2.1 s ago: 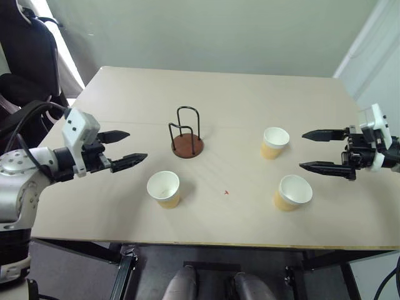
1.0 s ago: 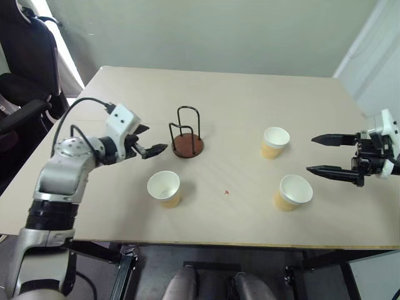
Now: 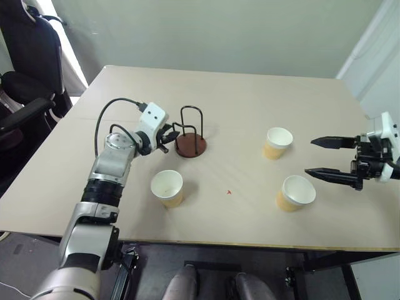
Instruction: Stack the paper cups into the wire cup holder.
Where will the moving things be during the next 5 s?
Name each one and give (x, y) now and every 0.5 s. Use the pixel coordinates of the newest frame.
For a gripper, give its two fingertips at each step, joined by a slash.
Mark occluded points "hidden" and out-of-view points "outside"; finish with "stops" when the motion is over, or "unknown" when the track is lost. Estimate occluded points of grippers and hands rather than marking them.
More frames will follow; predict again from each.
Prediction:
wire cup holder with wooden base: (190, 134) (190, 129) (207, 142) (229, 166) (233, 187) (236, 192) (236, 194) (236, 194) (234, 194) (234, 194) (230, 195)
yellow and white paper cup: (296, 194) (297, 193) (298, 193) (299, 193) (299, 193) (299, 193) (299, 193) (298, 193) (297, 193) (297, 193) (273, 94)
left gripper: (172, 126)/(180, 133) (177, 123)/(179, 125) (193, 130)/(194, 134) (216, 147)/(216, 152) (225, 165)/(225, 170) (229, 164)/(228, 177) (218, 142)/(216, 173) (196, 142)/(194, 176) (169, 156)/(168, 191) (168, 156)/(168, 189) (160, 152)/(162, 185)
right gripper: (310, 142)/(304, 170) (312, 141)/(306, 169) (313, 141)/(307, 169) (314, 143)/(308, 171) (315, 143)/(307, 172) (314, 144)/(306, 173) (310, 150)/(305, 182) (302, 169)/(301, 200) (293, 194)/(295, 220) (296, 198)/(293, 204) (300, 97)/(285, 112)

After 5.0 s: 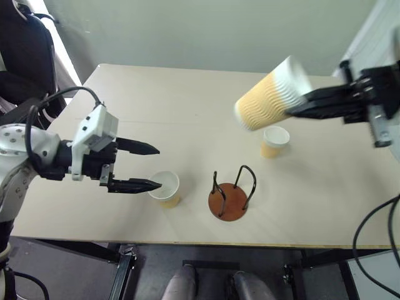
wire cup holder with wooden base: (230, 195) (229, 194) (228, 193) (228, 193) (226, 193) (227, 193) (227, 194) (220, 193) (221, 194) stops
yellow and white paper cup: (273, 94) (245, 143) (242, 169) (231, 189) (228, 189) (230, 189) (230, 190) (223, 189) (223, 191) (223, 191) (226, 192)
yellow and white paper cup: (274, 142) (273, 141) (272, 141) (271, 141) (269, 140) (271, 140) (267, 84) (236, 152) (232, 162) (224, 182) (227, 187)
yellow and white paper cup: (164, 189) (163, 189) (163, 188) (162, 188) (159, 189) (161, 189) (161, 189) (154, 189) (154, 190) (154, 190) (157, 189)
left gripper: (160, 152)/(162, 185) (160, 156)/(162, 188) (159, 159)/(162, 192) (159, 159)/(162, 192) (159, 161)/(162, 194) (156, 162)/(161, 195) (153, 162)/(158, 195) (157, 163)/(161, 196) (156, 167)/(161, 199) (156, 166)/(160, 199) (161, 177)/(162, 210)
right gripper: (300, 97)/(285, 112) (260, 145)/(252, 157) (248, 174)/(245, 182) (246, 151)/(254, 181) (271, 125)/(270, 151) (268, 141)/(265, 150) (288, 84)/(273, 99) (252, 151)/(245, 166) (244, 161)/(239, 174) (231, 164)/(243, 189) (283, 112)/(305, 157)

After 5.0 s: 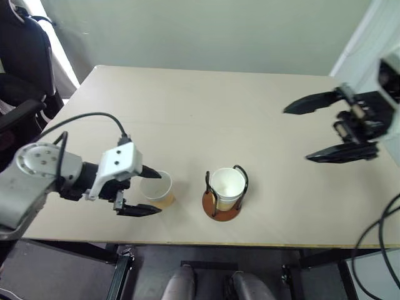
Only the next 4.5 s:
yellow and white paper cup: (157, 189) (155, 189) (159, 180) (180, 147) (225, 135) (228, 157) (230, 171) (233, 182) stops
left gripper: (161, 177)/(162, 210) (166, 184)/(164, 211) (163, 184)/(166, 192) (179, 151)/(184, 159) (219, 136)/(227, 151) (225, 156)/(228, 171) (230, 163)/(223, 181) (233, 133)/(223, 167) (187, 128)/(190, 159) (166, 132)/(176, 160)
right gripper: (283, 112)/(305, 157) (296, 121)/(309, 163) (299, 121)/(308, 162) (301, 117)/(309, 159) (305, 120)/(309, 161) (308, 123)/(310, 164) (308, 124)/(309, 164) (307, 124)/(308, 164) (307, 125)/(306, 161) (305, 123)/(304, 157)

